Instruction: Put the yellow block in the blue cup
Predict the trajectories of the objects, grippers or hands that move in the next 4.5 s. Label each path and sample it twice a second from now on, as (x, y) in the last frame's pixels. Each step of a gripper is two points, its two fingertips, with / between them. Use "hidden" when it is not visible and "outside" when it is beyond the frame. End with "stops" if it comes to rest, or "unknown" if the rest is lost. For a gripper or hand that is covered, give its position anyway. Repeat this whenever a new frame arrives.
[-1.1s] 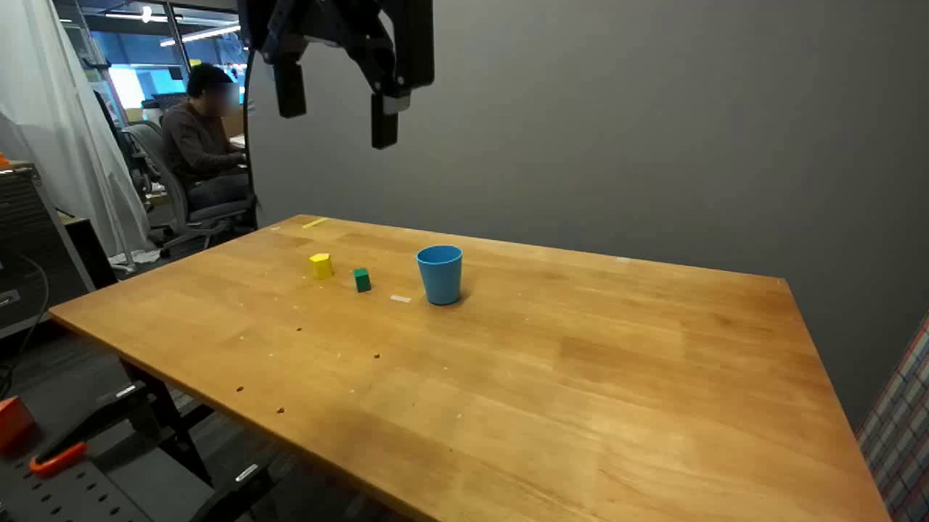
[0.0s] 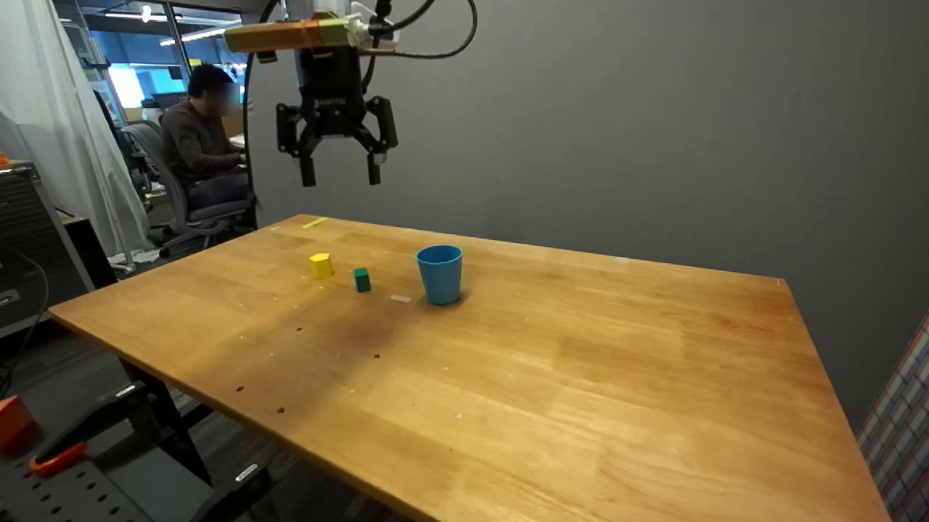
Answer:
yellow block: (321, 265) (321, 265) (321, 265) (320, 266) (320, 266) (323, 265) (379, 240) (434, 214) hidden hidden
black robot gripper: (309, 186)/(374, 184) (321, 218)/(374, 217) (327, 246)/(374, 248) (319, 254)/(360, 256) (311, 261)/(345, 264) (307, 267)/(335, 269) (364, 242)/(390, 245) (421, 218)/(445, 220) (434, 214)/(463, 216) (426, 219)/(463, 222)

